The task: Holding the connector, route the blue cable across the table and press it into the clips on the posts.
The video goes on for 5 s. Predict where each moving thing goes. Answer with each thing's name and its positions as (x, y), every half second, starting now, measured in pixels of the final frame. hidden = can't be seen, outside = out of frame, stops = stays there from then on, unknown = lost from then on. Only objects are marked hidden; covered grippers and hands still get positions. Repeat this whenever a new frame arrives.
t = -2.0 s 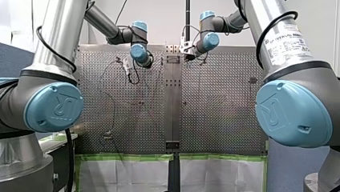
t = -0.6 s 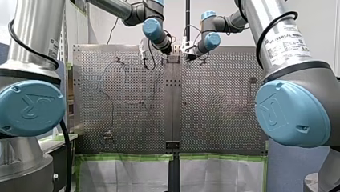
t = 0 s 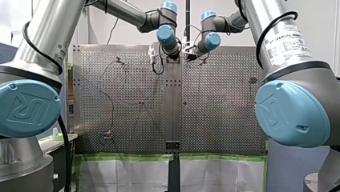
blue cable with connector: (120, 80) (120, 80) (120, 80) (120, 80) (120, 80) (120, 80) (122, 83) (126, 88) (129, 94) (131, 96) (132, 97)
robot's left gripper: (176, 55) (176, 57) (173, 60) (172, 62) (172, 61) (171, 62) (171, 59) (173, 75) (175, 88) (173, 103) (174, 108)
robot's right gripper: (188, 58) (188, 58) (188, 58) (188, 58) (188, 58) (188, 61) (189, 69) (193, 82) (198, 89) (201, 94) (202, 101)

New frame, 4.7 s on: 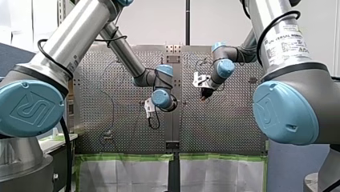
blue cable with connector: (132, 97) (133, 97) (134, 98) (134, 98) (134, 98) (134, 98) (135, 98) (136, 99) (137, 99) stops
robot's right gripper: (202, 96) (203, 104) (203, 104) (205, 103) (204, 102) (204, 103) (206, 104) (210, 106) (213, 104) (219, 104) (221, 101)

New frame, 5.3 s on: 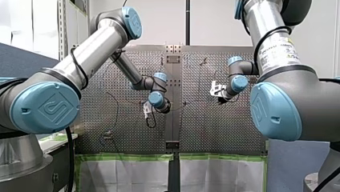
robot's left gripper: (168, 109) (169, 103) (168, 108) (178, 114) (192, 105) (195, 103) (198, 105) (200, 104) (201, 98) (202, 104) (200, 105)

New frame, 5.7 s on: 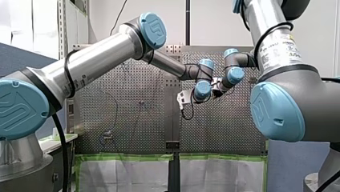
blue cable with connector: (140, 99) (140, 98) (142, 97) (144, 96) (146, 96) stops
robot's left gripper: (199, 99) (194, 90) (192, 75) (189, 52) (195, 58) (197, 65) (197, 63) (198, 65) (199, 62) (195, 68) (191, 65)
robot's right gripper: (214, 95) (211, 80) (213, 67) (217, 52) (219, 57) (220, 64) (222, 63) (221, 59) (221, 58) (223, 60) (224, 59)

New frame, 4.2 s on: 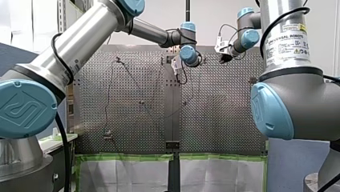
robot's left gripper: (197, 62) (195, 67) (187, 67) (184, 71) (187, 68) (190, 71) (193, 72) (192, 61) (180, 53) (174, 45) (169, 49)
robot's right gripper: (221, 60) (224, 62) (224, 57) (223, 58) (220, 58) (215, 59) (214, 59) (214, 59) (213, 60) (211, 60) (210, 60)

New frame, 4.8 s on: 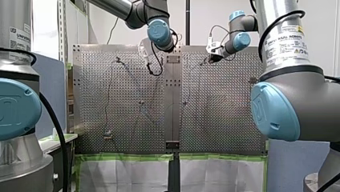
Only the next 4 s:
robot's left gripper: (170, 45) (168, 54) (166, 61) (162, 85) (151, 94) (142, 100) stops

